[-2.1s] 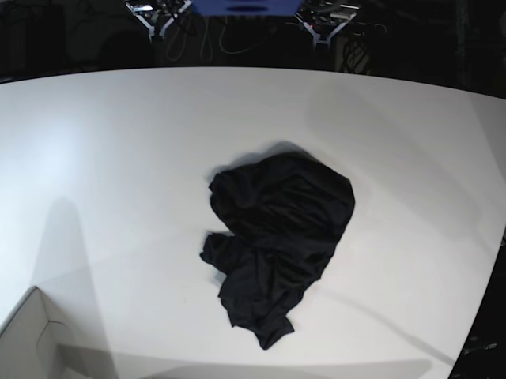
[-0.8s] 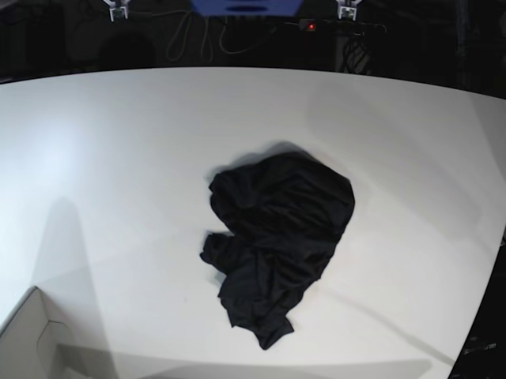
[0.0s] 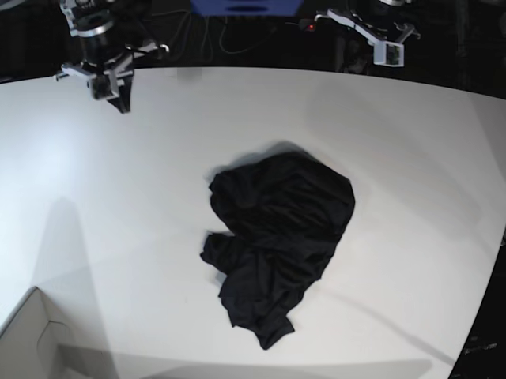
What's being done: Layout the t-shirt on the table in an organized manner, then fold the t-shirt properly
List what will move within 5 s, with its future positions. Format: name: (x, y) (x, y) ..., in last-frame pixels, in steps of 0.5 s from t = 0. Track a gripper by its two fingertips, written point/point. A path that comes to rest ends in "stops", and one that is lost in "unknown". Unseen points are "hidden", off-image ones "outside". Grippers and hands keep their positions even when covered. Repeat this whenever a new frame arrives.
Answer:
black long-sleeve t-shirt: (278, 234) (278, 234) (278, 234) (278, 232) (270, 233) (232, 238) (208, 233) (204, 232) (206, 228) (220, 216) (261, 191)
robot's left gripper: (347, 63)/(347, 63) (385, 83)/(370, 85) (414, 88)/(396, 94) (438, 88)/(420, 95) (439, 89)/(421, 96) (439, 106)/(422, 112) (387, 194)/(365, 197) (296, 231)/(265, 233) (289, 227)/(264, 227) (361, 195)/(360, 195) (442, 168)/(442, 169)
robot's right gripper: (125, 102)/(123, 102) (247, 184)/(226, 192) (282, 229)/(260, 238) (291, 209)/(271, 217) (274, 227)/(272, 227) (121, 269)/(119, 268) (74, 183)/(67, 180) (77, 164)/(57, 156) (77, 153)/(57, 145) (78, 160)/(58, 152) (106, 165)/(85, 159)

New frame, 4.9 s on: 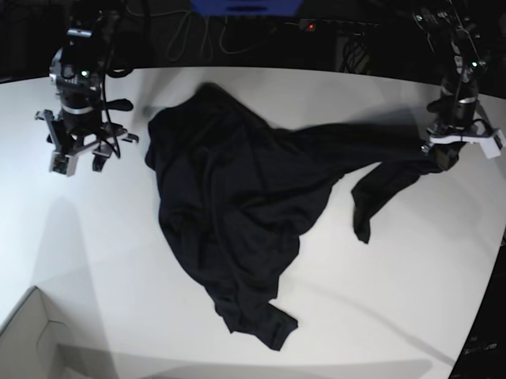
black long-sleeve t-shirt: (261, 191) (263, 189) (265, 189) (265, 189) (265, 190) (260, 191) (246, 193) (238, 194) (239, 198) (269, 215) (265, 212)
robot's left gripper: (443, 168)/(442, 169) (443, 175)/(438, 180) (410, 212)/(387, 226) (368, 223)/(345, 235) (359, 221)/(335, 232) (363, 225)/(338, 235) (342, 247)/(314, 254) (287, 231)/(260, 236) (274, 234)/(272, 234) (405, 254)/(404, 254) (415, 166)/(415, 166)
robot's right gripper: (99, 166)/(78, 160) (163, 157)/(140, 160) (170, 147)/(143, 151) (178, 145)/(151, 149) (162, 144)/(160, 145) (139, 158)/(136, 158) (82, 168)/(80, 168) (85, 167)/(83, 167) (71, 173)/(69, 173) (66, 195)/(63, 195) (73, 174)/(71, 174)

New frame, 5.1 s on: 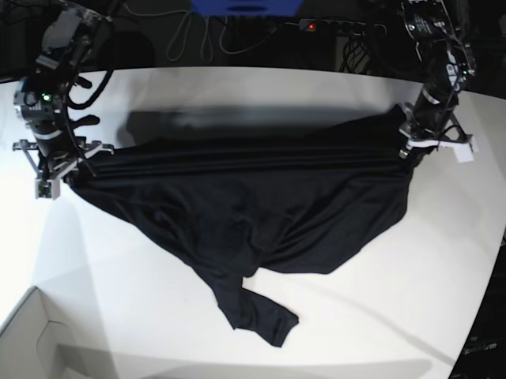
black long-sleeve t-shirt: (262, 210) (255, 200) (249, 192) (251, 192) (251, 192) (253, 190) (255, 189) (255, 189) (248, 191) (217, 201) (218, 203)
robot's left gripper: (409, 167)/(408, 168) (386, 170)/(386, 171) (387, 166)/(380, 173) (399, 223)/(388, 234) (361, 245)/(346, 255) (370, 241)/(369, 241) (459, 231)/(459, 231) (443, 220)/(428, 236) (416, 230)/(400, 250) (326, 278)/(297, 277) (302, 262)/(274, 257)
robot's right gripper: (73, 178)/(71, 178) (77, 177)/(55, 178) (74, 174)/(50, 176) (77, 167)/(53, 169) (78, 163)/(54, 166) (94, 169)/(70, 172) (157, 192)/(133, 204) (186, 218)/(163, 232) (145, 241)/(144, 242) (66, 239)/(65, 239) (79, 215)/(78, 215)

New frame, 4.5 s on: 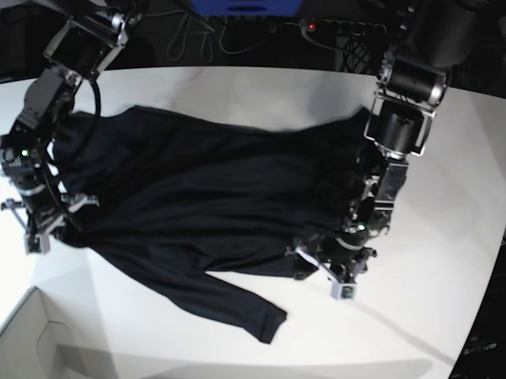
black long-sleeve t-shirt: (217, 201) (218, 203) (229, 203) (278, 195) (292, 186) stops
robot's left gripper: (326, 278)/(297, 277) (302, 262)/(274, 257) (345, 261)/(344, 261) (455, 215)/(455, 216) (476, 183)/(475, 184) (477, 178)/(463, 195) (467, 220)/(453, 237) (465, 203)/(452, 221) (409, 243)/(393, 259) (374, 239)/(352, 244) (399, 257)/(398, 258)
robot's right gripper: (66, 239)/(65, 239) (79, 215)/(78, 215) (80, 215)/(79, 215) (165, 215)/(165, 215) (204, 232)/(197, 237) (129, 194)/(102, 204) (122, 150)/(103, 156) (123, 186)/(123, 186) (131, 177)/(113, 184) (129, 178)/(108, 186) (186, 215)/(163, 226)

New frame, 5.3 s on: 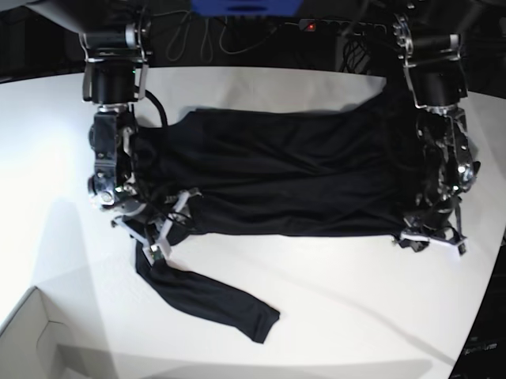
black long-sleeve t-shirt: (296, 185) (300, 197) (314, 200) (332, 202) (331, 201) (331, 201) (335, 203) (348, 205) stops
robot's left gripper: (415, 249)/(414, 250) (432, 273)/(431, 274) (465, 300)/(464, 301) (477, 285)/(475, 286) (496, 250)/(484, 265) (484, 150)/(474, 165) (465, 156)/(456, 170) (466, 153)/(457, 167) (471, 139)/(460, 151) (470, 139)/(459, 152) (470, 135)/(459, 148)
robot's right gripper: (189, 221)/(166, 228) (169, 256)/(167, 256) (214, 325)/(212, 325) (242, 305)/(221, 315) (190, 216)/(163, 229) (214, 158)/(188, 171) (211, 190)/(202, 194) (256, 264)/(254, 265) (283, 275)/(261, 291) (227, 193)/(200, 208) (229, 214)/(219, 219)

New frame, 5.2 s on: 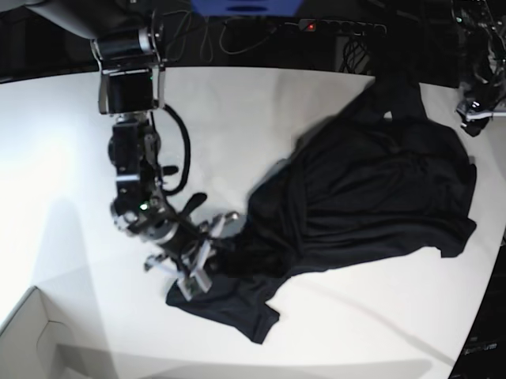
black long-sleeve t-shirt: (349, 205) (351, 204) (346, 205) (342, 206) (340, 207) (339, 207) (332, 210) (324, 213) (329, 212) stops
robot's left gripper: (479, 124)/(469, 137) (480, 118)/(469, 131) (480, 125)/(469, 138) (480, 126)/(470, 139) (480, 125)/(470, 139) (462, 142)/(450, 154) (465, 168)/(463, 169) (503, 174)/(502, 176) (488, 156)/(487, 158) (488, 152)/(487, 153) (488, 148)/(487, 150)
robot's right gripper: (221, 255)/(219, 256) (211, 335)/(209, 336) (198, 278)/(166, 290) (237, 219)/(203, 226) (258, 214)/(232, 222) (238, 209)/(237, 210) (198, 230)/(197, 231) (164, 174)/(163, 175) (233, 137)/(230, 140) (269, 132)/(246, 151) (266, 145)/(263, 148)

